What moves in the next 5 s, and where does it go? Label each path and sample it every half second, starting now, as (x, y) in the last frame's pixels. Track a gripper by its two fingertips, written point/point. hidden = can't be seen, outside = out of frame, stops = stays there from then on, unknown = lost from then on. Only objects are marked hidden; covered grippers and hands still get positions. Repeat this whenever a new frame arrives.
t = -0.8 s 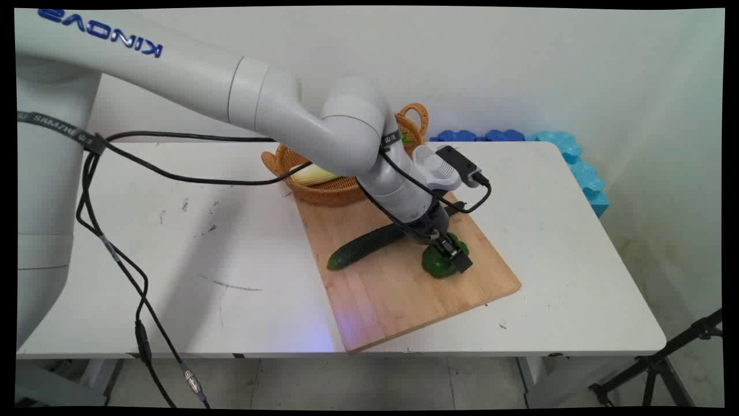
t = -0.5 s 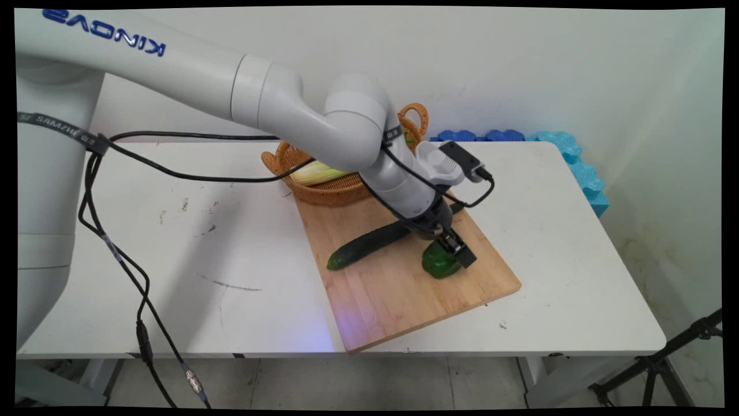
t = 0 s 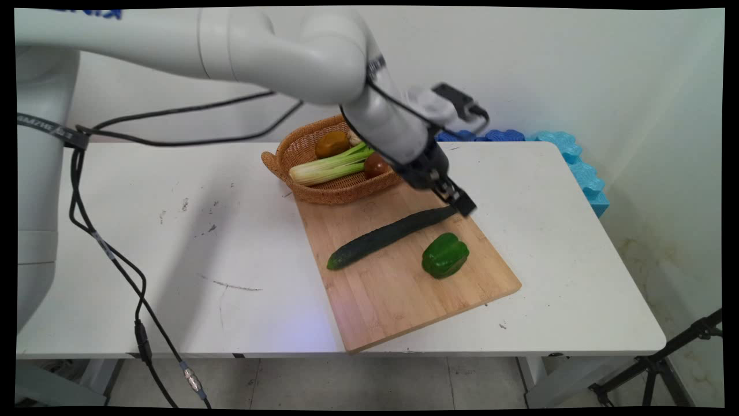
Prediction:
brown potato: (333, 144) (333, 144) (333, 144) (333, 144) (333, 144) (333, 145) (334, 145) (341, 127) (354, 119) (366, 150) (376, 221)
black two-finger gripper: (470, 211)/(455, 191) (424, 174)/(413, 155) (381, 141)/(375, 125) (356, 140)/(352, 125) (349, 146)/(344, 131) (347, 147)/(342, 134) (346, 148)/(341, 137) (351, 131)/(347, 119) (361, 123)/(358, 111) (372, 154)/(369, 140) (381, 231)/(376, 214)

